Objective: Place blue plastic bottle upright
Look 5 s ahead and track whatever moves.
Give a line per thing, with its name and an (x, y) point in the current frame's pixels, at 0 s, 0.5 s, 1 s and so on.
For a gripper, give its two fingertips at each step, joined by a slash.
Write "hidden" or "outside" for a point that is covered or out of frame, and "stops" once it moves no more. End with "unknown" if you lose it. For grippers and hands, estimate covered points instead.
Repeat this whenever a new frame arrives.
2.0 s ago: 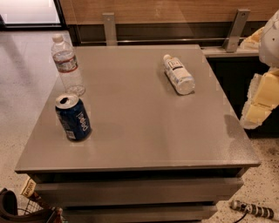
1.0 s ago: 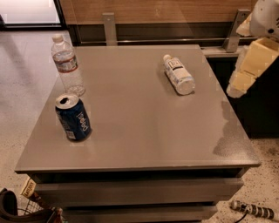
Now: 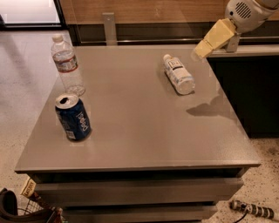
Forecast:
robot gripper: (194, 58)/(227, 23) (182, 53)/(223, 26) (170, 48)/(219, 29) (162, 52)/(212, 34) (161, 60)/(208, 41) (160, 65)/(206, 47) (158, 68)/(204, 51) (159, 72)/(207, 57) (157, 74)/(205, 61) (155, 77)/(203, 66) (153, 80)/(201, 68)

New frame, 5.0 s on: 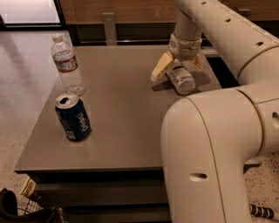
plastic bottle with white and blue label: (179, 75) (178, 75) (176, 74) (177, 73) (180, 68) (195, 58) (209, 48) (212, 39) (207, 36) (203, 34) (194, 35)
robot gripper: (153, 80)/(201, 68) (161, 84)/(192, 75) (167, 83)/(188, 74) (168, 81)/(188, 72) (170, 77)/(191, 68) (184, 68)/(200, 56) (197, 58)/(210, 45) (199, 51)/(209, 38) (195, 49)/(205, 36) (191, 49)/(201, 35) (185, 51)/(192, 36)

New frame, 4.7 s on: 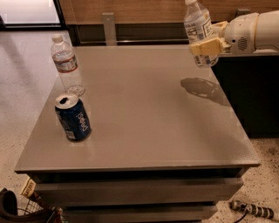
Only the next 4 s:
plastic bottle with white and blue label: (201, 34) (191, 35) (184, 41) (180, 48) (175, 55) (178, 58) stops
robot gripper: (191, 50)/(200, 36) (182, 52)/(189, 36) (176, 57)/(182, 40) (172, 63)/(177, 47) (168, 69)/(172, 54) (168, 72)/(174, 57) (168, 73)/(175, 58) (168, 74)/(174, 58) (167, 76)/(173, 57)

